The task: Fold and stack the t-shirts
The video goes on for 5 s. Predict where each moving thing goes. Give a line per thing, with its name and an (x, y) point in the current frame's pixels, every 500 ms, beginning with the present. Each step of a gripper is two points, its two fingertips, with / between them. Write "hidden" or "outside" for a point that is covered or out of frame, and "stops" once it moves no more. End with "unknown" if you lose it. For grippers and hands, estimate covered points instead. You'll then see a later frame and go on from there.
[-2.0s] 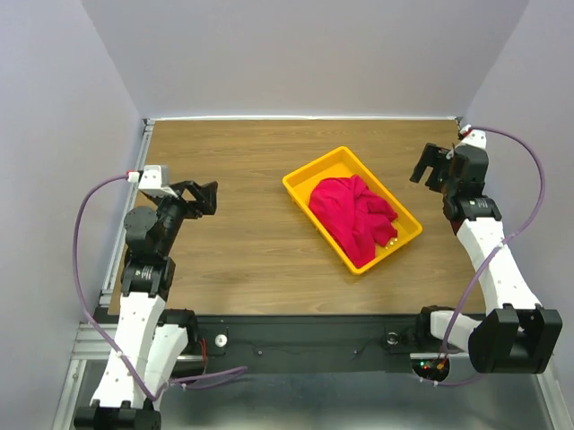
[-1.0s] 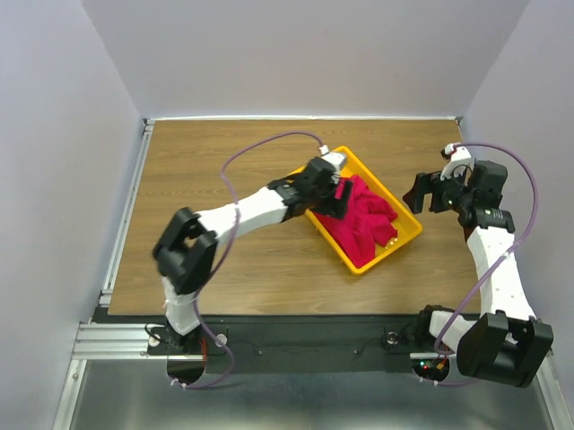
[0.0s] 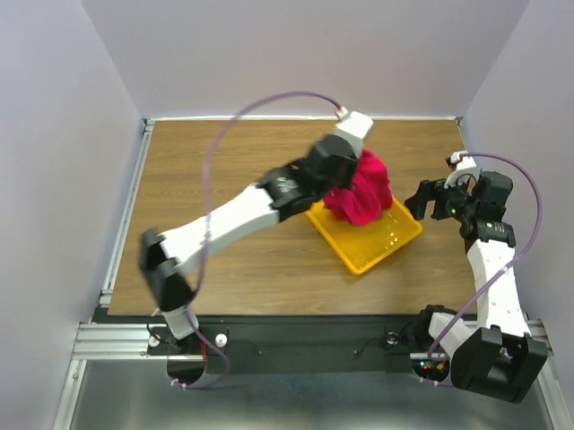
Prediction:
red t-shirt: (357, 186) (290, 191) (275, 212) (288, 241) (292, 254) stops
yellow plastic tray: (352, 210) (352, 210) (352, 210) (352, 210) (352, 210) (352, 210) (352, 210) (354, 192) (255, 161) (199, 164) (161, 159)
robot's left gripper: (352, 165)/(352, 165) (272, 125)/(273, 125) (293, 192)/(294, 192) (276, 205)/(278, 206) (257, 201)/(288, 207) (287, 162)/(307, 169) (293, 169)/(308, 177) (300, 180)/(302, 182) (203, 190)/(206, 189) (174, 217)/(176, 214) (167, 214)/(167, 211)
robot's right gripper: (406, 200)/(433, 194) (405, 205)/(432, 200) (406, 208)/(433, 203) (406, 209)/(433, 204) stops

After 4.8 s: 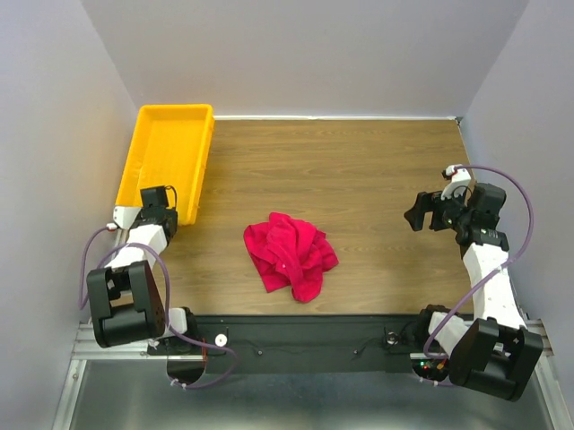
red t-shirt: (291, 254) (291, 254) (291, 254) (291, 254) (291, 254) (291, 254) (292, 252) (287, 246) (283, 241) (284, 245) (285, 246)
yellow plastic tray: (167, 164) (154, 152) (159, 156) stops
robot's left gripper: (170, 221)/(170, 218) (165, 207)/(165, 204) (170, 206)/(170, 183) (169, 198)/(182, 174) (226, 208)/(247, 204) (261, 245)/(281, 245) (280, 237)/(280, 237) (282, 221)/(282, 221) (282, 221)/(282, 221) (268, 221)/(285, 219) (265, 230)/(280, 227)
robot's right gripper: (405, 212)/(432, 207) (406, 212)/(432, 207) (406, 212)/(432, 207) (387, 227)/(405, 213) (340, 256)/(344, 235) (333, 244)/(340, 226) (334, 246)/(342, 228) (329, 248)/(336, 233) (318, 235)/(318, 235) (322, 237)/(322, 237) (323, 237)/(323, 237)

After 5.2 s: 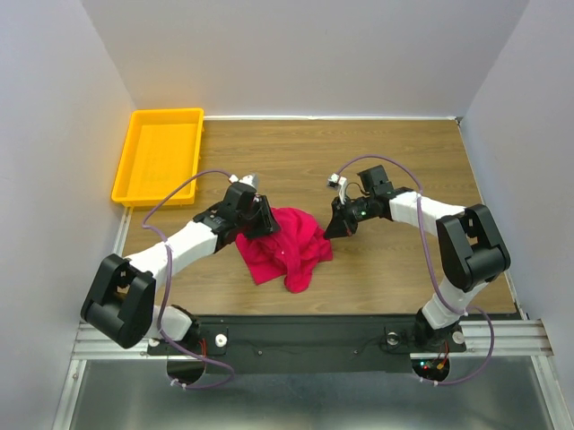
red t-shirt: (285, 246) (284, 244) (326, 201) (346, 194) (365, 193) (384, 192) (340, 226) (319, 229) stops
robot's left gripper: (269, 230)/(279, 228) (280, 214)/(280, 214) (284, 140)/(284, 140) (251, 120)/(251, 120) (298, 180)/(298, 180) (305, 210)/(305, 210) (265, 237)/(265, 237) (223, 246)/(239, 232) (262, 227)/(281, 228) (274, 220)/(293, 224) (273, 225)/(292, 228)
robot's right gripper: (323, 237)/(323, 237) (326, 234)/(326, 234) (401, 170)/(401, 170) (448, 96)/(448, 96) (446, 84)/(446, 84) (442, 77)/(442, 77) (301, 147)/(301, 147) (304, 155)/(322, 144) (356, 233)/(372, 218) (364, 252)/(374, 244) (363, 257)/(368, 252)

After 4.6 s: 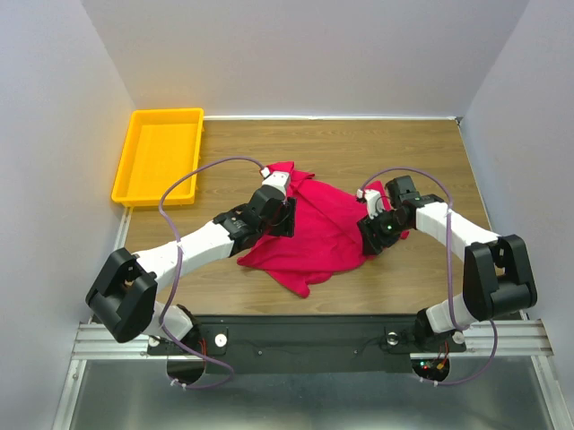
robot's left gripper: (274, 221)/(294, 224) (272, 225)/(291, 228) (275, 224)/(294, 230) (280, 223)/(293, 228) (281, 228)/(281, 228) (256, 212)/(256, 212) (225, 214)/(225, 214) (219, 213)/(220, 213) (239, 188)/(253, 188) (300, 217)/(313, 225) (310, 224)/(318, 230)
robot's right gripper: (363, 254)/(373, 246) (365, 254)/(368, 252) (371, 233)/(371, 233) (373, 228)/(373, 228) (376, 227)/(376, 227) (407, 207)/(407, 207) (428, 210)/(428, 210) (430, 209)/(430, 209) (416, 215)/(416, 215) stops

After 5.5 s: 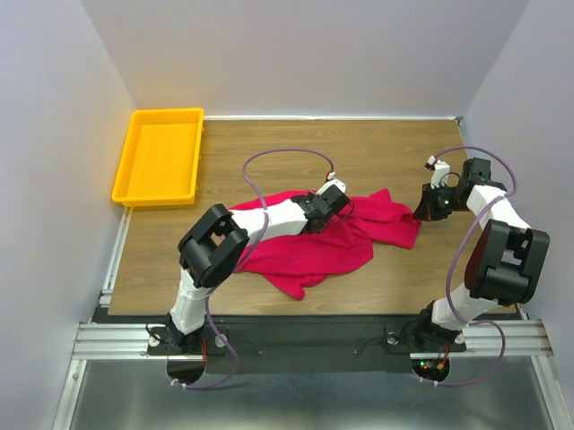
red t-shirt: (312, 237) (310, 233) (310, 223) (312, 214) (310, 210) (310, 202) (310, 201) (305, 185) (307, 194) (319, 236) (329, 238)
robot's left gripper: (306, 219)/(306, 219) (274, 171)/(274, 171) (253, 143)/(253, 143) (251, 130)/(251, 130) (245, 127)/(245, 127) (233, 115)/(233, 115) (229, 118)/(229, 118) (177, 100)/(177, 100) (113, 86)/(113, 86) (242, 104)/(242, 104) (264, 141)/(264, 141)
robot's right gripper: (413, 217)/(413, 217) (423, 192)/(423, 192) (426, 173)/(426, 173) (423, 156)/(423, 156) (411, 143)/(411, 143) (420, 131)/(420, 131) (425, 144)/(425, 144) (470, 99)/(470, 99) (528, 77)/(528, 77) (431, 155)/(431, 155) (411, 161)/(411, 161)

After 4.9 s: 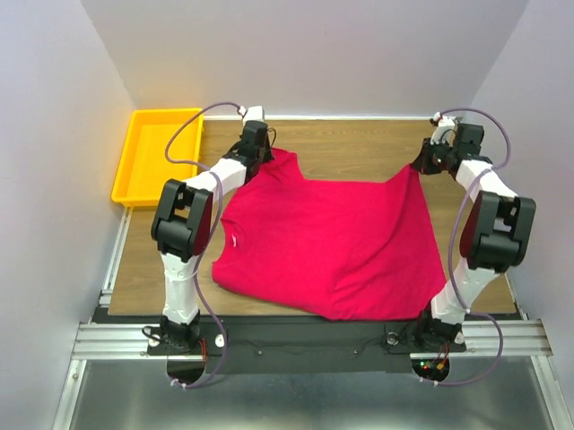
red t-shirt: (328, 243) (330, 219) (331, 215) (332, 213) (333, 211) (333, 211) (333, 211) (333, 211) (333, 211) (333, 214) (337, 223)
robot's left gripper: (265, 150)/(265, 150) (251, 124)/(251, 124) (257, 122)/(257, 122) (258, 126)/(258, 126) (251, 125)/(262, 120) (244, 134)/(258, 129) (222, 208)/(237, 202) (230, 254)/(243, 244) (229, 267)/(239, 259) (234, 266)/(234, 266) (233, 272)/(233, 272)
robot's right gripper: (412, 164)/(412, 164) (414, 149)/(414, 149) (416, 146)/(416, 146) (417, 143)/(417, 143) (411, 140)/(421, 141) (397, 152)/(415, 151) (431, 211)/(452, 209) (433, 249)/(454, 249) (434, 250)/(455, 250) (447, 259)/(449, 259) (460, 274)/(460, 274)

